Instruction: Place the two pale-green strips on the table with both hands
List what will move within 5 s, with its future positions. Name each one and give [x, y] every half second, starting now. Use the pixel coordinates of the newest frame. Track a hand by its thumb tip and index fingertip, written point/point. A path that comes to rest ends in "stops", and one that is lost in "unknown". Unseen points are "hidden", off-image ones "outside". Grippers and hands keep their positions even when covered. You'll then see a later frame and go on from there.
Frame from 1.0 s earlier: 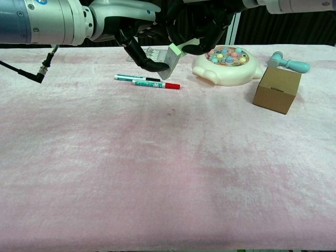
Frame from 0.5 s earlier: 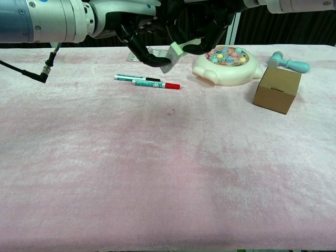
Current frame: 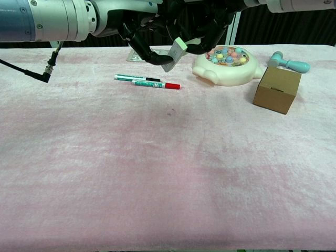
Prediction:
pale-green sticky note pad: [174, 55] [175, 55] [175, 55] [163, 56] [134, 64] [108, 85] [112, 104] [128, 121] [129, 125] stops
pale-green paper strip: [190, 45] [191, 44] [195, 40] [212, 31] [242, 39] [256, 78] [254, 116] [251, 133] stops
left hand: [172, 59]/[174, 46] [174, 60]/[175, 47] [171, 61]/[173, 48] [159, 61]/[162, 49] [130, 67]/[133, 57] [104, 87]/[107, 80] [108, 106]/[111, 100] [122, 117]/[128, 112] [116, 118]/[144, 79] [45, 52]/[58, 0] outside
right hand: [185, 48]/[181, 43] [186, 48]/[183, 42] [191, 43]/[187, 38] [208, 33]/[204, 28] [240, 40]/[235, 35] [253, 79]/[250, 75] [252, 116]/[250, 112] [256, 133]/[248, 127] [269, 128]/[243, 93] outside outside

